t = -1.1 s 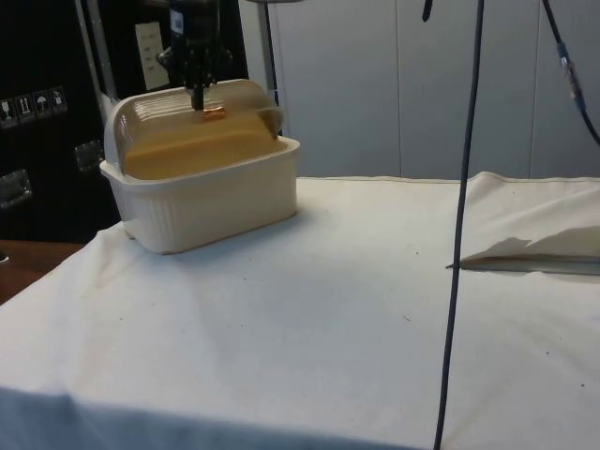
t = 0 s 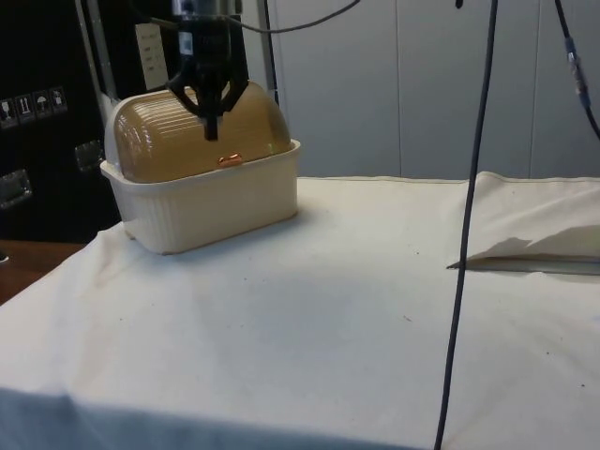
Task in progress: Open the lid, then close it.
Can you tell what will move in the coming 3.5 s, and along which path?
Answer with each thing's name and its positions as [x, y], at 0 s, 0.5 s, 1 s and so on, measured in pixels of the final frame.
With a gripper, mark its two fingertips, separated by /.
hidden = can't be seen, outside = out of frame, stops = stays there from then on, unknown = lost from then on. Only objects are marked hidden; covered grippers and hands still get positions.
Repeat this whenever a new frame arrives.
black robot gripper: [208, 140]/[215, 140] [221, 148]/[228, 148] [233, 146]/[240, 146] [234, 140]/[241, 139] [234, 139]/[241, 138] [236, 141]/[242, 140] [238, 144]/[244, 143] [241, 148]/[247, 147]

